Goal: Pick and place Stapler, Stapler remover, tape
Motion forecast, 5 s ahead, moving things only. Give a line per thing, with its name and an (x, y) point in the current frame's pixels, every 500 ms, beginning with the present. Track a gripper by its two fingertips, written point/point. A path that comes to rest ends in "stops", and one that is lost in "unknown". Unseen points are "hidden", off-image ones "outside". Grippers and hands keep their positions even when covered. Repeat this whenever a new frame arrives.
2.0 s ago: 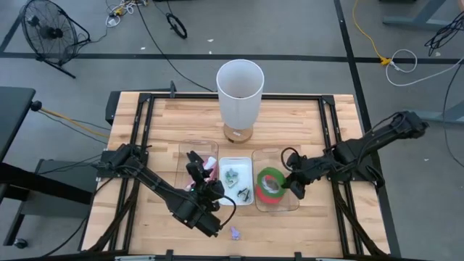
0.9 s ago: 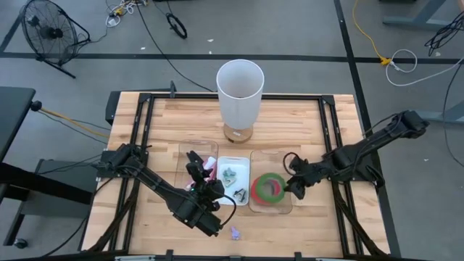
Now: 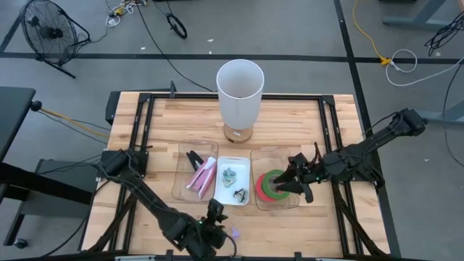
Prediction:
purple staple remover: (235, 233) (235, 233) (235, 233) (235, 233) hidden hidden hidden hidden (240, 222) hidden hidden
robot's left gripper: (228, 215)/(225, 224) (234, 225)/(230, 234) (236, 226)/(231, 235) (237, 229)/(233, 238) (239, 228)/(235, 237) (237, 234)/(237, 235) (238, 234)/(238, 234) (243, 226)/(243, 226) (242, 213)/(242, 213) (230, 179)/(230, 179) (232, 170)/(232, 170)
robot's right gripper: (275, 188)/(273, 182) (268, 197)/(265, 190) stops

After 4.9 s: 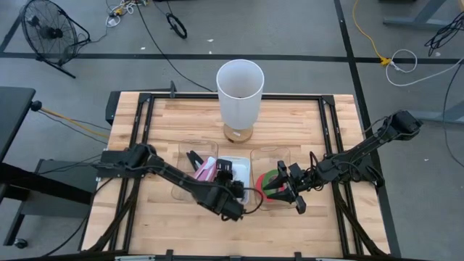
robot's left gripper: (231, 170)/(231, 170) (233, 166)/(233, 166) (229, 164)/(229, 167) (201, 161)/(202, 164) (173, 161)/(174, 164) (169, 153)/(170, 155) (171, 169)/(171, 170) (159, 183)/(159, 184) (162, 185)/(162, 186) (169, 175)/(169, 176) (174, 151)/(175, 151)
robot's right gripper: (267, 197)/(264, 190) (266, 197)/(263, 190) (266, 196)/(263, 189) (267, 188)/(265, 180) (289, 163)/(289, 160) (290, 154)/(290, 153) (286, 158)/(286, 157) (285, 158)/(286, 157) (296, 146)/(296, 145) (304, 131)/(304, 130) (300, 135)/(300, 134)

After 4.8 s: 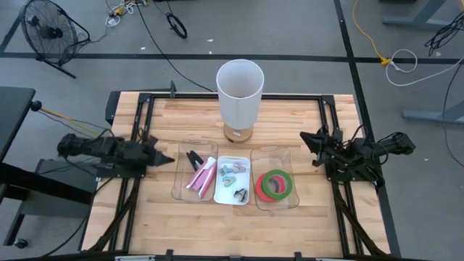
robot's left gripper: (174, 161)/(174, 161) (173, 143)/(173, 143) (172, 141)/(172, 141) (179, 139)/(179, 140) (177, 162)/(177, 163) stops

